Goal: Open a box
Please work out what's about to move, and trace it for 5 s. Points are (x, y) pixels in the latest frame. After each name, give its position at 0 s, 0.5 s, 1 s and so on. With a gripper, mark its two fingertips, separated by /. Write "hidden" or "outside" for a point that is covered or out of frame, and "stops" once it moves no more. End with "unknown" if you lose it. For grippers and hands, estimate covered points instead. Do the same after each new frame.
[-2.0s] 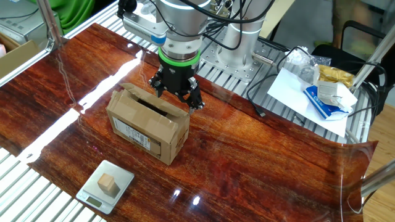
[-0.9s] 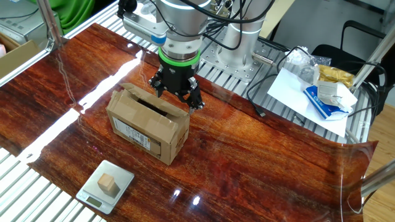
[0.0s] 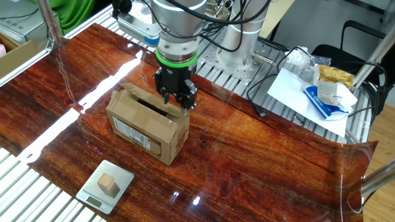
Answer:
gripper: (185, 111)/(166, 101) (177, 108)/(174, 106) (175, 107)/(175, 107) (175, 106)/(175, 106) (175, 104)/(175, 104) (173, 104)/(173, 104) (171, 104)/(171, 104) (169, 104)/(169, 104) (167, 105)/(167, 105) (167, 107)/(167, 107) (166, 109)/(166, 109)

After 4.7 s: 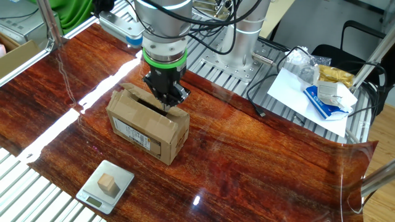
gripper: (167, 108)/(167, 108) (166, 110)/(166, 110) (166, 111)/(166, 111) (166, 112)/(166, 112) (165, 112)/(165, 112) (163, 114)/(163, 114) (163, 116)/(163, 116) (164, 118)/(164, 118) (166, 119)/(166, 119) (167, 118)/(167, 118) (168, 113)/(168, 113)

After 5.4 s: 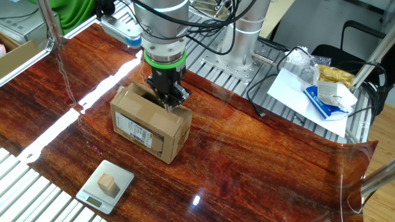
gripper: (170, 109)/(170, 109) (171, 105)/(171, 105) (174, 100)/(174, 100) (177, 97)/(177, 97) (178, 97)/(178, 97) (178, 98)/(178, 98) (175, 102)/(175, 102) (171, 107)/(171, 107) (165, 112)/(165, 112) (161, 119)/(161, 119) (156, 126)/(156, 126)

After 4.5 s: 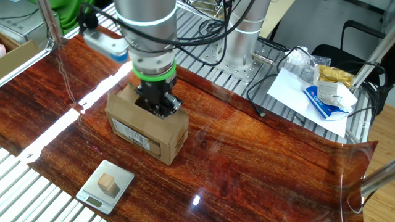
gripper: (162, 118)/(162, 118) (157, 125)/(157, 125) (155, 128)/(155, 128) (152, 128)/(152, 128) (152, 128)/(152, 128) (152, 128)/(152, 128) (152, 128)/(152, 128) (152, 128)/(152, 128) (155, 128)/(155, 128) (153, 123)/(153, 123) (154, 118)/(154, 118)

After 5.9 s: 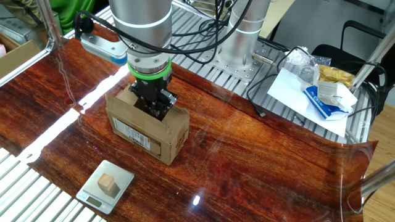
gripper: (156, 113)/(156, 113) (155, 116)/(155, 116) (155, 121)/(155, 121) (157, 124)/(157, 124) (159, 125)/(159, 125) (161, 125)/(161, 125) (162, 124)/(162, 124) (165, 123)/(165, 123) (165, 122)/(165, 122) stops

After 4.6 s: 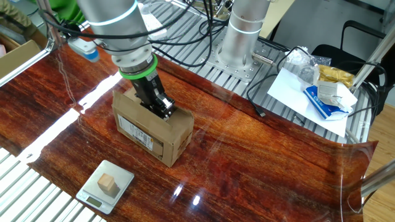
gripper: (166, 121)/(166, 121) (167, 120)/(167, 120) (169, 119)/(169, 119) (170, 118)/(170, 118) (173, 117)/(173, 117) (175, 117)/(175, 117) (182, 116)/(182, 116) (183, 116)/(183, 116) (180, 117)/(180, 117) (173, 119)/(173, 119) (170, 120)/(170, 120)

